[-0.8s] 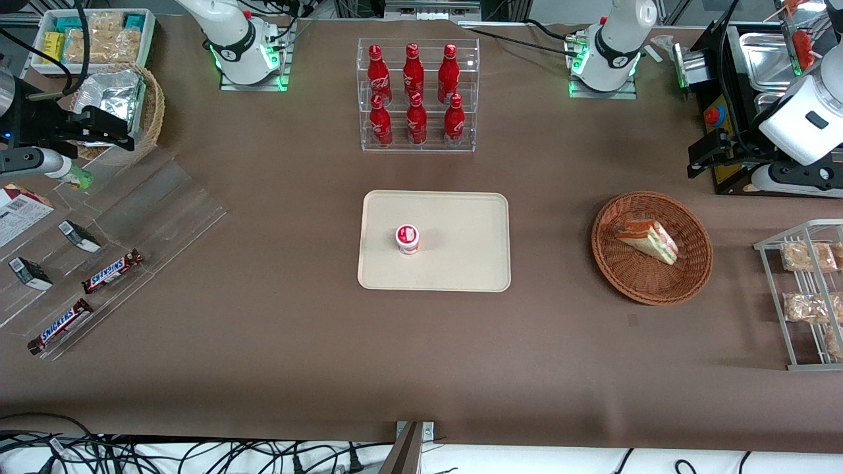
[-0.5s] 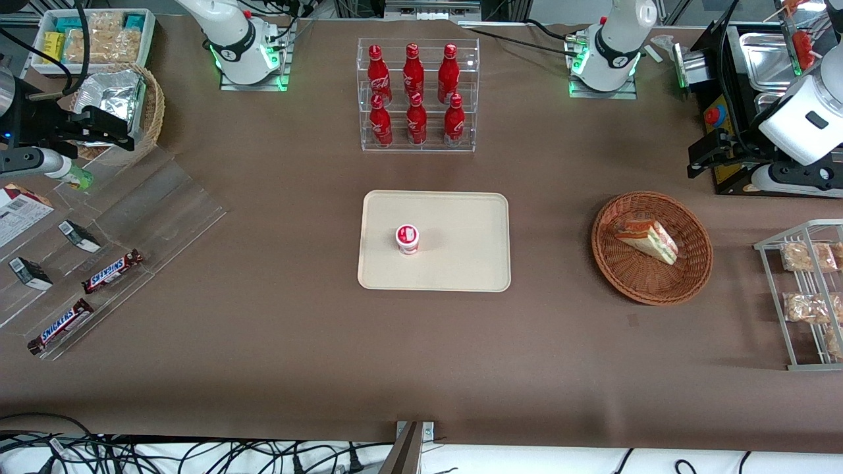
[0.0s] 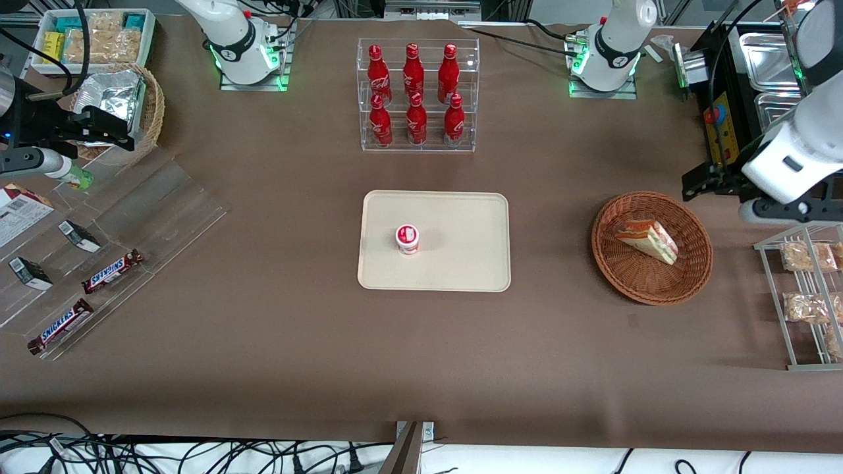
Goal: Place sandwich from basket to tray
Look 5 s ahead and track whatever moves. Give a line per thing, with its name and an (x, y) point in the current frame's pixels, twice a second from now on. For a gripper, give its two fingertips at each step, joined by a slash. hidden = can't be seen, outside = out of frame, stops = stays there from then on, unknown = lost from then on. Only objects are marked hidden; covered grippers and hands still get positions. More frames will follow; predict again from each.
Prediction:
wrapped triangular sandwich: (648, 240) (648, 240) (648, 240) (648, 240) (648, 240) (648, 240) (648, 241) (657, 242) (659, 235) (638, 221) (554, 216)
gripper: (686, 196)/(739, 198) (671, 229)/(713, 220) (666, 240)/(699, 222) (658, 246)/(681, 222) (647, 255)/(664, 229) (638, 254)/(657, 229) (641, 249)/(651, 237) (655, 243)/(662, 236) (665, 238)/(673, 233) (637, 218)/(646, 216) (551, 200)/(561, 202)

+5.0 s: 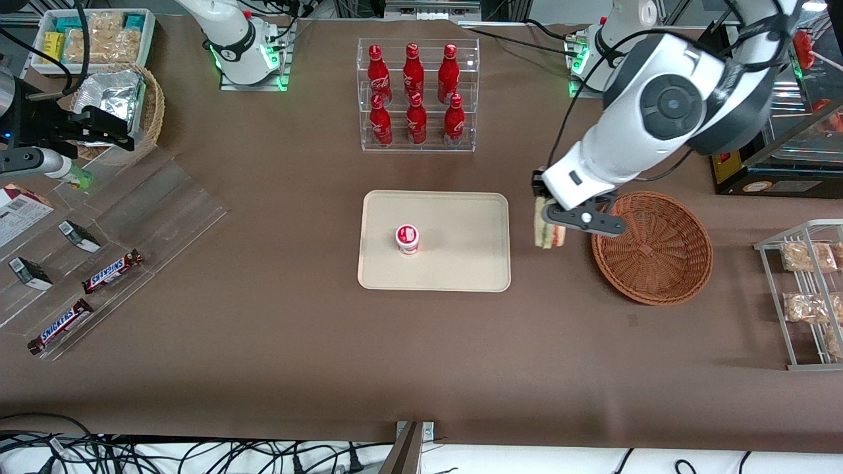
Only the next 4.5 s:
wrapped triangular sandwich: (548, 216) (499, 226) (479, 230) stops
gripper: (546, 201)/(556, 203) (495, 211)/(503, 213) (473, 220)/(480, 221) (471, 225)/(479, 226) (463, 235)/(494, 235) (524, 251)/(566, 238) (555, 242)/(597, 223) (607, 230)/(653, 214) (669, 213)/(718, 204) (698, 186)/(751, 189)

